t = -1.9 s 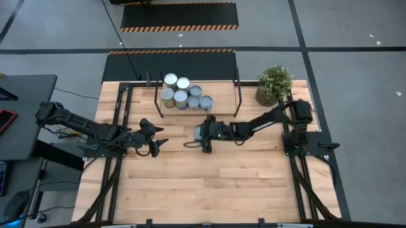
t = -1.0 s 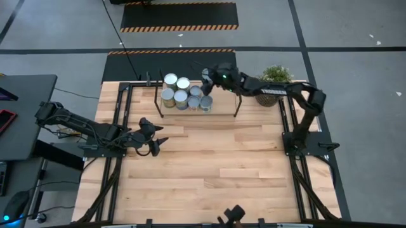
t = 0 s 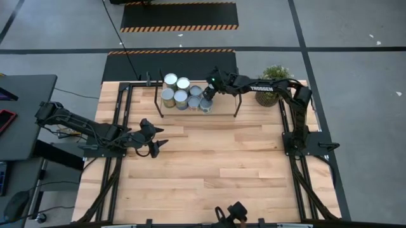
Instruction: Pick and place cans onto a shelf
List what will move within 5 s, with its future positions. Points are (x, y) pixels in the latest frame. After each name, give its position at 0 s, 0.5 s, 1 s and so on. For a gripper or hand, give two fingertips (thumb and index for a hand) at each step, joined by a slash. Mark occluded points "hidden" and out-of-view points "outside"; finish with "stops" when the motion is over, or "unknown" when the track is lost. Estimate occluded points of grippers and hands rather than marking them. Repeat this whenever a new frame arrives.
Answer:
short teal tin can: (209, 92) (208, 91) (208, 88) (208, 82) (210, 86) (211, 90) (210, 88) (213, 89) (217, 96) stops
hand on the right: (237, 227)/(242, 220) (236, 227)/(241, 218) (234, 226)/(240, 216) (232, 224)/(239, 212) (233, 224)/(240, 212) (233, 225)/(241, 213) (230, 223)/(237, 211) (237, 223)/(238, 207) stops
robot's right gripper: (207, 89)/(216, 82) (207, 89)/(215, 81) (207, 85)/(215, 78) (204, 81)/(212, 75) (207, 90)/(214, 82) (208, 94)/(214, 86) (204, 90)/(210, 81) (210, 94)/(212, 83) (214, 100)/(214, 89) (214, 102)/(214, 92) (214, 103)/(214, 90)

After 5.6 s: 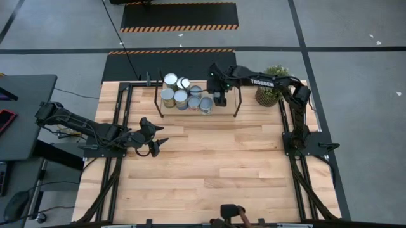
short teal tin can: (218, 97) (218, 97) (218, 97) (219, 101) (219, 104) (219, 106) (219, 107) (219, 107) hidden (219, 107) (219, 107)
hand on the right: (232, 226)/(240, 208) (240, 224)/(249, 203) (241, 226)/(249, 206) (242, 227)/(248, 215) (242, 227)/(248, 220) outside outside outside outside outside outside
robot's right gripper: (214, 100)/(214, 87) (217, 90)/(220, 77) (218, 94)/(221, 81) (220, 99)/(222, 86) (220, 107)/(222, 94) (219, 108)/(225, 96) (219, 108)/(227, 96) (216, 101)/(223, 88) (219, 111)/(223, 96) (211, 133)/(213, 117) (206, 130)/(208, 116)

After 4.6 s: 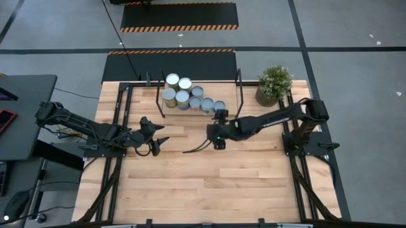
robot's left gripper: (165, 127)/(170, 137) (165, 127)/(170, 137) (165, 127)/(170, 137) (165, 127)/(170, 137) (165, 129)/(169, 140) (163, 128)/(165, 139) (158, 127)/(159, 136) (154, 124)/(155, 130) (150, 117)/(152, 122) stops
robot's right gripper: (211, 133)/(212, 118) (206, 129)/(208, 115) (205, 127)/(208, 113) (206, 127)/(208, 113) (208, 133)/(210, 118) (220, 134)/(221, 118) (232, 128)/(233, 113) (243, 123)/(244, 109) (251, 112)/(254, 100) (257, 106)/(260, 95) (257, 106)/(260, 95)

